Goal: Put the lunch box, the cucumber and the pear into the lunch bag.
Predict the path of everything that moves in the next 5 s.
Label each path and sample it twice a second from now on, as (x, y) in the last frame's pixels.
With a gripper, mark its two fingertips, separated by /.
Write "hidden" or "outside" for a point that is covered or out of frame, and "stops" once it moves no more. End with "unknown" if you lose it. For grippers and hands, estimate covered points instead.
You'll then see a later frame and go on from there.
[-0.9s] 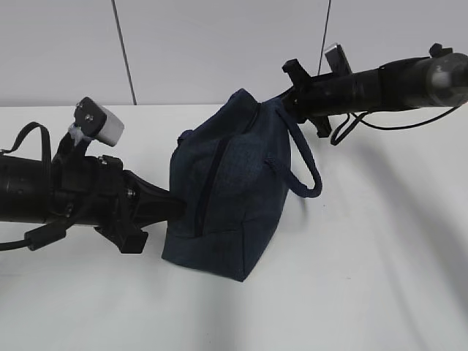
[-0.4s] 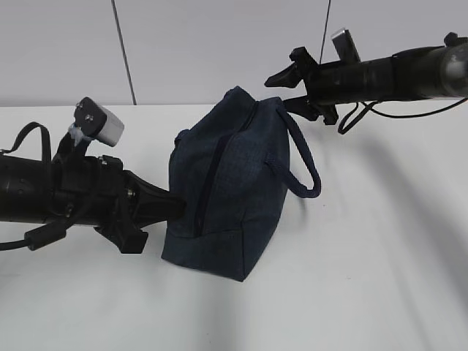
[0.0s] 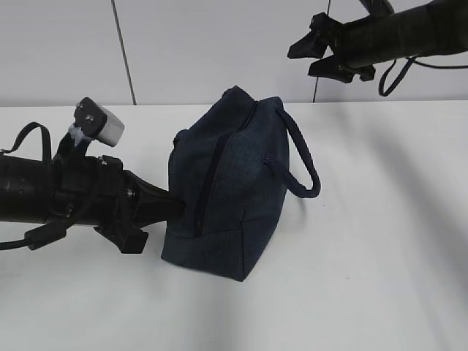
robot's left gripper: (184, 207)/(184, 207) (168, 188)/(182, 201) (122, 177)/(141, 185) (39, 162)/(62, 165) outside outside stops
robot's right gripper: (289, 56)/(307, 71) (308, 44)/(329, 51) (349, 102)/(375, 103) (368, 82)/(395, 81) (418, 133)/(451, 129) outside stops

